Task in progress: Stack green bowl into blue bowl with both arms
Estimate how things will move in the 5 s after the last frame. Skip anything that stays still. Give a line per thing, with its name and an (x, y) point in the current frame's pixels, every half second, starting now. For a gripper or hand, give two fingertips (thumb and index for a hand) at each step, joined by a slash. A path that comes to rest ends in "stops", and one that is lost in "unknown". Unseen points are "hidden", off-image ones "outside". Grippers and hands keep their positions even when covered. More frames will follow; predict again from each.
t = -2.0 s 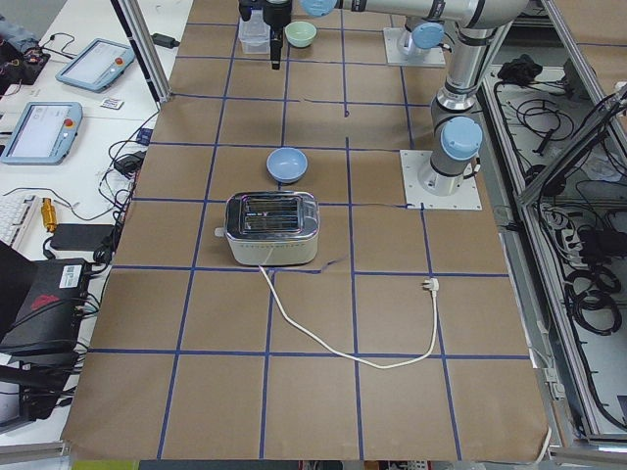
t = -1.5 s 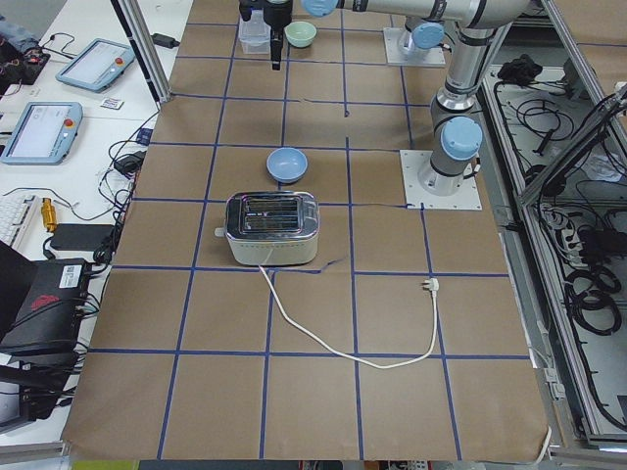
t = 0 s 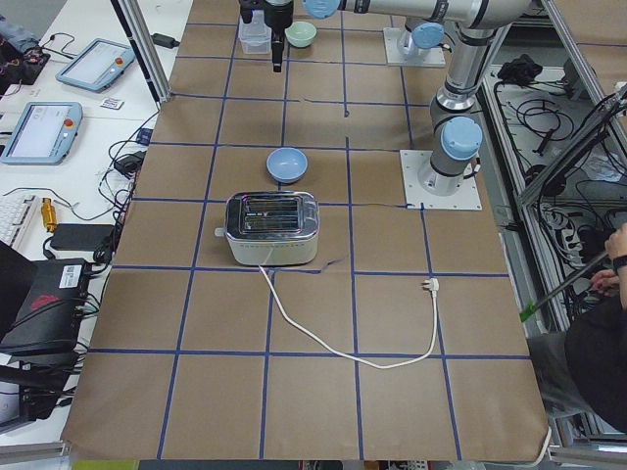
blue bowl: (287, 164) (287, 164) (287, 164) (287, 164) (287, 164) (287, 164) (287, 164) (288, 164) (288, 149) (287, 127) (286, 105)
hand on the right: (606, 246)/(613, 235) outside outside outside outside outside (523, 17)/(529, 23) outside outside outside (520, 16)/(525, 22)
robot's left gripper: (279, 73)/(280, 54) (279, 73)/(280, 55) (279, 73)/(280, 55) (279, 73)/(280, 55) (281, 80)/(282, 61) (289, 122)/(290, 103) (294, 150)/(298, 133) (295, 158)/(299, 146) (294, 150)/(294, 150) (283, 122)/(284, 122) (288, 92)/(288, 91)
robot's right gripper: outside outside outside outside outside outside (294, 17)/(295, 4) (297, 36)/(298, 24) (300, 44)/(301, 32) (301, 48)/(302, 36) (301, 48)/(303, 37)

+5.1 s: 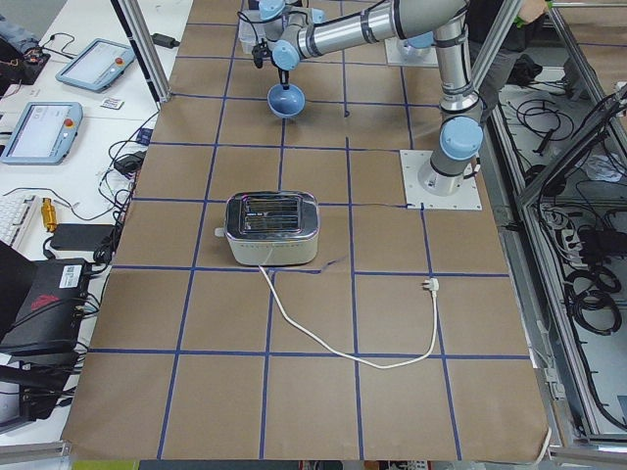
blue bowl: (286, 101) (296, 97) (306, 93) stops
green bowl: hidden hidden hidden hidden (285, 21) (290, 38) (296, 58) (301, 71) (305, 81) (306, 85) (306, 88)
hand on the right: (520, 16)/(525, 22) (555, 24)/(561, 31) (589, 33)/(597, 40) outside outside outside outside outside outside outside outside
robot's left gripper: (291, 87)/(291, 86) (308, 82)/(308, 81) (307, 83)/(307, 74) (285, 76)/(286, 59) (289, 59)/(291, 40) (294, 74)/(296, 54) stops
robot's right gripper: (302, 48)/(303, 38) (302, 45)/(302, 43) (297, 36)/(297, 35) (292, 29)/(292, 28) (286, 32)/(286, 31) (289, 55)/(290, 54) (295, 77)/(295, 77) (299, 91)/(299, 91) (301, 95)/(302, 94) (298, 98)/(303, 86) (281, 71)/(286, 55)

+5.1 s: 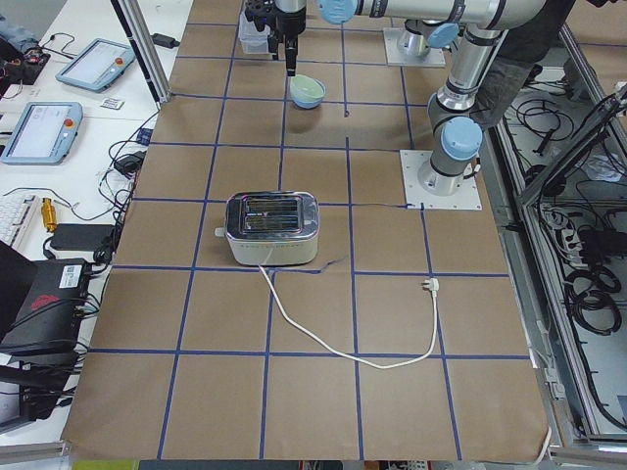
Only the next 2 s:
hand on the right: outside (605, 14)/(613, 21) (547, 12)/(554, 16) (540, 28)/(546, 38) (537, 37)/(544, 50)
robot's right gripper: (277, 62)/(282, 47) (277, 23)/(279, 9) outside outside outside

